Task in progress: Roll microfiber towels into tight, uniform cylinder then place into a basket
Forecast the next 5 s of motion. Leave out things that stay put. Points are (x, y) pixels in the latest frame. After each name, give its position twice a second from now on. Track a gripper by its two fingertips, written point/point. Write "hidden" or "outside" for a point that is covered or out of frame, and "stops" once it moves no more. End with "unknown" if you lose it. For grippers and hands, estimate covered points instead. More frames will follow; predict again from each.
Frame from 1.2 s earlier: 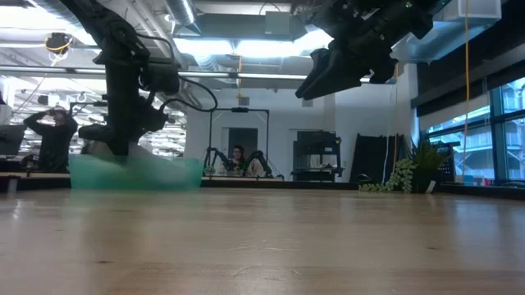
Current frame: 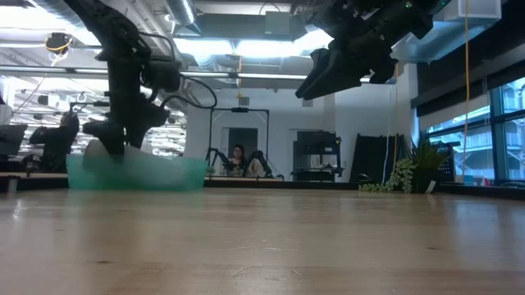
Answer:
robot's left gripper: (135, 157)/(120, 165) (133, 147)/(115, 154) (136, 125)/(125, 134) (147, 80)/(139, 81) (133, 47)/(123, 36) (127, 37)/(115, 21) (133, 62)/(120, 47) (135, 68)/(120, 55) (140, 83)/(126, 71) stops
robot's right gripper: (305, 97)/(297, 96) (305, 97)/(297, 96) (305, 97)/(297, 96) (305, 97)/(297, 96) (295, 85)/(290, 85) (300, 43)/(295, 47) outside outside (440, 56)/(439, 56) (445, 56)/(441, 57) (445, 56)/(441, 58)

